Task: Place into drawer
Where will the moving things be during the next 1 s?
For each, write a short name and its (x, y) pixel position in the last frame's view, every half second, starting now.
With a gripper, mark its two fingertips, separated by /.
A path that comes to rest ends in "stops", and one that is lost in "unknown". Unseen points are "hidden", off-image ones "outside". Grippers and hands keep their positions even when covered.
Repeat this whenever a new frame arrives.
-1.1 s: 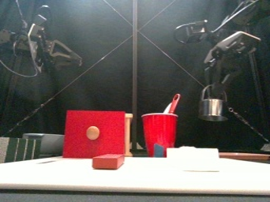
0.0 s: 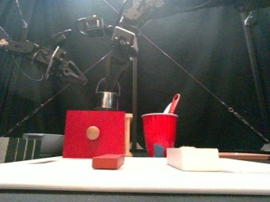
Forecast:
small metal pot: (107, 100) (101, 116) (103, 128)
left gripper: (86, 83)/(84, 84) (82, 86)/(80, 87) (79, 86)/(78, 86)
right gripper: (109, 93)/(111, 94) (102, 109)/(104, 110) (103, 121)/(105, 121)

